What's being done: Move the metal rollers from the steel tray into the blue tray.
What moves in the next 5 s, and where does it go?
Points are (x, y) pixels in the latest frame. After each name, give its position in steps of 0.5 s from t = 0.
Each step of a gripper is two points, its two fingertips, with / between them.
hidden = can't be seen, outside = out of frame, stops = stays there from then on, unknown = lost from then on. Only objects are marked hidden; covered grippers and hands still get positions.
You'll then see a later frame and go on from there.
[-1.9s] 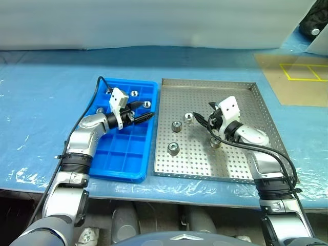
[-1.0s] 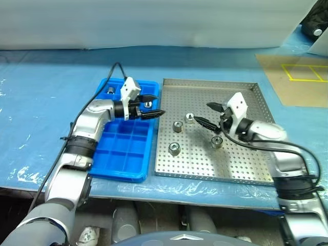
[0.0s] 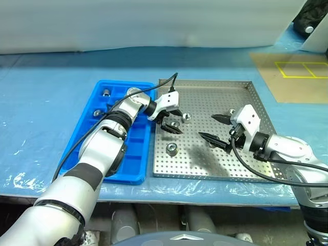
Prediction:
metal roller: (175, 126) (170, 127) (169, 127) (168, 120) (131, 128) (99, 131) (92, 132) (93, 132) (95, 133) (95, 134) hidden
metal roller: (172, 150) (169, 149) (168, 149) (168, 149) (173, 150) (179, 151) (179, 149) (179, 149) (180, 149) (178, 149) (170, 148)
metal roller: (187, 118) (182, 117) (181, 117) (181, 117) (188, 118) hidden hidden hidden hidden (195, 119) (184, 117)
metal roller: (213, 141) (209, 140) (208, 139) (208, 139) (215, 142) (223, 146) (222, 145) (222, 145) (223, 145) (221, 145) (211, 140)
metal roller: (232, 113) (227, 112) (225, 111) (225, 111) hidden hidden hidden hidden hidden hidden hidden
perforated steel tray: (216, 130) (211, 129) (210, 129) (210, 128) (219, 131) (228, 134) (227, 134) (227, 134) (228, 134) (226, 134) (214, 129)
left gripper: (183, 116)/(183, 133) (174, 122)/(173, 136) (173, 124)/(172, 133) (172, 115)/(173, 126) (134, 122)/(135, 133) (101, 125)/(106, 135) (93, 125)/(99, 134) (105, 120)/(111, 131) (121, 114)/(127, 127) (146, 103)/(153, 118) (175, 128)/(171, 146)
right gripper: (211, 116)/(198, 133) (215, 116)/(201, 132) (217, 115)/(202, 131) (213, 111)/(199, 127) (187, 100)/(177, 118) (164, 100)/(159, 119) (154, 103)/(153, 124) (159, 103)/(156, 124) (165, 102)/(162, 122) (176, 101)/(170, 121) (200, 108)/(189, 126)

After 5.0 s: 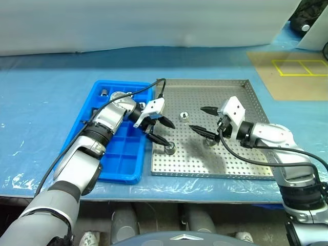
metal roller: (170, 148) (170, 148) (169, 148) (168, 147) (168, 144) (169, 145) (168, 145) (168, 143) stops
left gripper: (175, 128)/(171, 146) (177, 139)/(170, 156) (177, 143)/(171, 157) (176, 142)/(171, 154) (176, 138)/(171, 147) (174, 129)/(169, 144) (175, 129)/(168, 149) (175, 135)/(167, 156) (173, 138)/(168, 152) (173, 138)/(169, 150) (175, 137)/(170, 148)
right gripper: (200, 108)/(189, 126) (204, 113)/(191, 129) (206, 113)/(192, 129) (206, 110)/(192, 126) (206, 109)/(192, 125) (199, 107)/(186, 124) (197, 108)/(185, 124) (199, 111)/(186, 127) (201, 111)/(187, 127) (198, 123)/(189, 142) (195, 133)/(189, 155)

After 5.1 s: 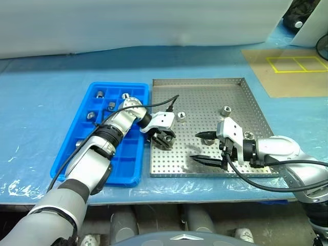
metal roller: (81, 144) (85, 142) (94, 136) (101, 130) hidden hidden (95, 135) (89, 139) (83, 143) stops
metal roller: (168, 140) (146, 131) (116, 133) (111, 126) (119, 120) (118, 125) (117, 125) hidden (104, 132) stops
metal roller: (181, 117) (185, 117) hidden hidden hidden hidden (195, 119) (189, 117) (182, 116) stops
metal roller: (208, 139) hidden (221, 145) (228, 148) (225, 146) (225, 145) (221, 143) (215, 140) (210, 137) stops
metal roller: (226, 111) (231, 113) hidden hidden (248, 119) (248, 119) hidden hidden (226, 110) stops
perforated steel tray: (211, 128) (215, 129) (224, 133) (234, 136) (230, 134) (230, 134) (226, 132) (219, 129) (212, 127) stops
left gripper: (175, 136)/(171, 147) (153, 125)/(151, 137) (120, 125)/(122, 138) (114, 119)/(119, 128) (121, 113)/(127, 121) (134, 104)/(143, 121) (164, 92)/(170, 111) (181, 101)/(186, 118) (183, 110)/(184, 124) (186, 111)/(187, 122) (185, 110)/(187, 120)
right gripper: (195, 135)/(189, 157) (182, 125)/(179, 146) (161, 119)/(162, 140) (156, 120)/(159, 142) (162, 123)/(163, 144) (169, 120)/(168, 140) (188, 115)/(182, 134) (204, 117)/(195, 135) (212, 122)/(200, 138) (213, 121)/(200, 137) (213, 119)/(200, 134)

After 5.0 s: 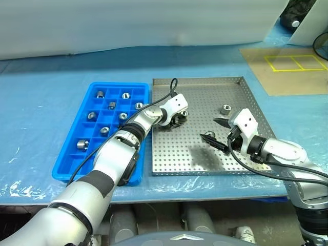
metal roller: (83, 145) (83, 145) (81, 146) (79, 148) (79, 148) (79, 148) (79, 148) (76, 150) hidden (97, 134) (96, 135)
metal roller: (105, 132) (105, 131) (103, 132) (102, 134) (102, 134) (102, 134) (102, 134) hidden (118, 125) stops
metal roller: (183, 114) (183, 112) (182, 111) (181, 112) (181, 111) (180, 109) (179, 109) (181, 95) (133, 124) (117, 134) (107, 147)
metal roller: (210, 137) (209, 135) (208, 133) (209, 132) (210, 132) (209, 132) (209, 132) (207, 132) (225, 139) stops
metal roller: (225, 110) (224, 108) (224, 106) (224, 106) (224, 106) (223, 106) (223, 106) (220, 105) hidden (245, 114) (244, 114)
perforated steel tray: (211, 127) (210, 125) (210, 123) (210, 122) (210, 122) (210, 122) (210, 122) (207, 122) (227, 129) stops
left gripper: (185, 110)/(187, 120) (184, 108)/(186, 118) (184, 106)/(186, 116) (181, 107)/(184, 117) (180, 106)/(183, 116) (181, 105)/(184, 114) (180, 104)/(183, 113) (183, 91)/(186, 100) (134, 119)/(137, 130) (116, 130)/(121, 141) (105, 140)/(109, 153)
right gripper: (213, 119)/(200, 134) (212, 124)/(198, 137) (213, 123)/(199, 135) (211, 122)/(197, 135) (210, 122)/(197, 136) (210, 128)/(197, 141) (209, 127)/(196, 141) (200, 117)/(189, 134) (166, 109)/(163, 129) (161, 112)/(159, 132) (160, 113)/(158, 133)

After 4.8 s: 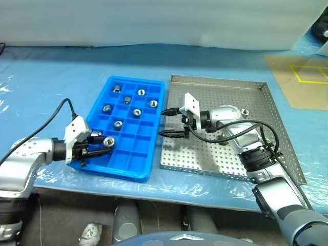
metal roller: (96, 135) (96, 135) (97, 135) hidden hidden hidden (85, 141) (95, 136) (97, 134) (98, 133) (100, 132)
metal roller: (109, 142) (104, 153) (103, 156) hidden hidden (96, 161) (93, 162) (102, 156) (103, 155) (104, 154) (107, 153)
metal roller: (223, 139) (223, 139) (223, 138) (218, 136) (212, 133) (213, 130) (184, 112) (153, 113) (134, 122) (125, 132) (127, 140)
metal roller: (244, 114) (244, 114) hidden hidden (228, 108) (228, 108) (229, 108) (241, 113) (243, 115) (245, 116) (246, 117)
perforated steel tray: (227, 129) (227, 129) (226, 128) (220, 126) (213, 124) (213, 124) (214, 124) (224, 128) (227, 129) (228, 130) (230, 130)
left gripper: (107, 138)/(112, 149) (101, 143)/(105, 159) (134, 117)/(139, 136) (167, 107)/(171, 126) (176, 114)/(178, 133) (171, 115)/(173, 133) (140, 110)/(143, 127) (110, 115)/(117, 132) (102, 119)/(111, 135) (99, 126)/(106, 143) (107, 124)/(114, 142)
right gripper: (160, 113)/(157, 133) (161, 113)/(158, 133) (178, 107)/(172, 124) (206, 112)/(196, 126) (220, 126)/(208, 135) (218, 125)/(208, 133) (185, 107)/(178, 117) (154, 109)/(149, 120) (135, 117)/(130, 129) (126, 126)/(122, 139) (132, 118)/(129, 133)

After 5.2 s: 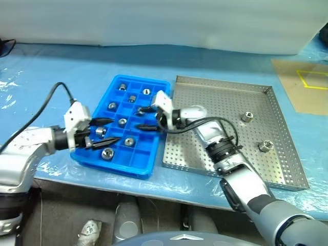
metal roller: (101, 131) hidden hidden hidden hidden hidden hidden hidden (93, 136) (98, 133) (98, 133)
metal roller: (122, 122) hidden hidden hidden hidden hidden hidden (106, 129) (114, 126) (119, 124) (120, 123)
metal roller: (108, 154) hidden hidden (97, 161) (97, 162) (96, 162) (96, 163) (94, 163) (100, 159) (105, 155) (105, 155)
metal roller: (130, 142) (119, 145) (117, 146) (120, 145) (119, 145) (119, 146) (118, 146) (117, 147) (124, 145) (128, 141) (128, 141)
metal roller: (247, 117) (233, 109) (232, 107) (230, 108) (232, 108) (234, 108) (229, 108) (216, 106) (161, 106) (146, 122) (146, 128)
perforated steel tray: (231, 130) (217, 125) (214, 124) (216, 124) (216, 124) (215, 124) (215, 124) (214, 123) (223, 127) (229, 130) (229, 130)
left gripper: (114, 120)/(121, 138) (168, 104)/(172, 121) (175, 104)/(179, 122) (171, 109)/(175, 126) (170, 108)/(174, 126) (169, 109)/(173, 126) (164, 110)/(168, 127) (155, 107)/(160, 125) (117, 118)/(122, 136) (112, 129)/(120, 147) (119, 121)/(126, 139)
right gripper: (138, 110)/(135, 127) (218, 97)/(204, 106) (233, 97)/(219, 102) (230, 100)/(217, 104) (232, 101)/(220, 104) (234, 102)/(224, 103) (229, 101)/(219, 103) (215, 97)/(205, 100) (156, 98)/(152, 108) (139, 115)/(139, 126) (145, 110)/(142, 126)

